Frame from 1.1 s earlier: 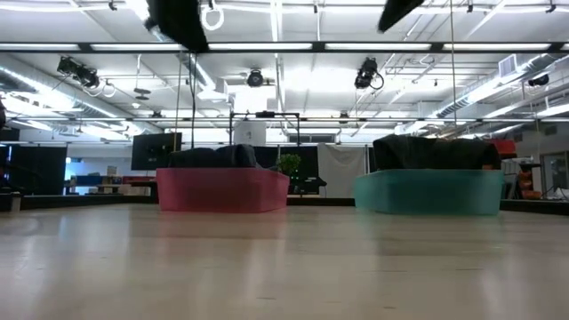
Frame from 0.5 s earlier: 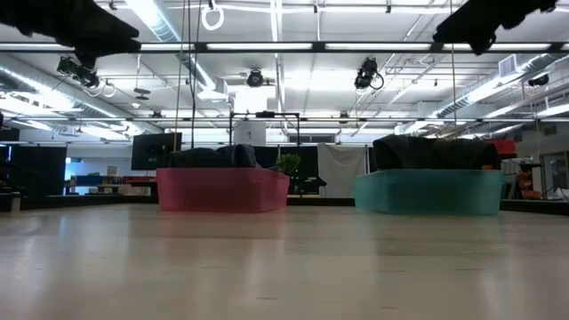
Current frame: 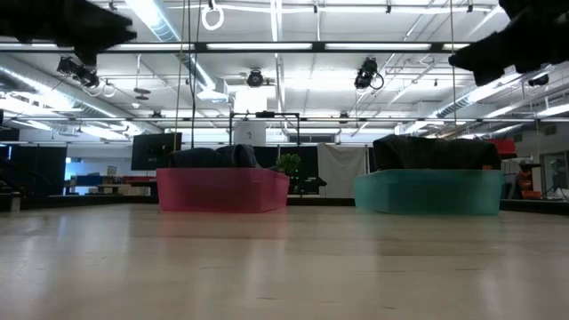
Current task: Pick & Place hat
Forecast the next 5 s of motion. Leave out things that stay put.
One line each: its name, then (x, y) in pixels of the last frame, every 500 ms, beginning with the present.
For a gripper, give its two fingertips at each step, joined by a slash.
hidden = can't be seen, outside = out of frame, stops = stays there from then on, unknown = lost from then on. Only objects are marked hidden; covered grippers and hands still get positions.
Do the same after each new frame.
robot's left gripper: (137, 34)/(132, 23) (145, 70)/(141, 61) (148, 85)/(143, 76) stops
robot's right gripper: (456, 54)/(449, 60) (465, 70)/(457, 75) (460, 71)/(454, 77) stops

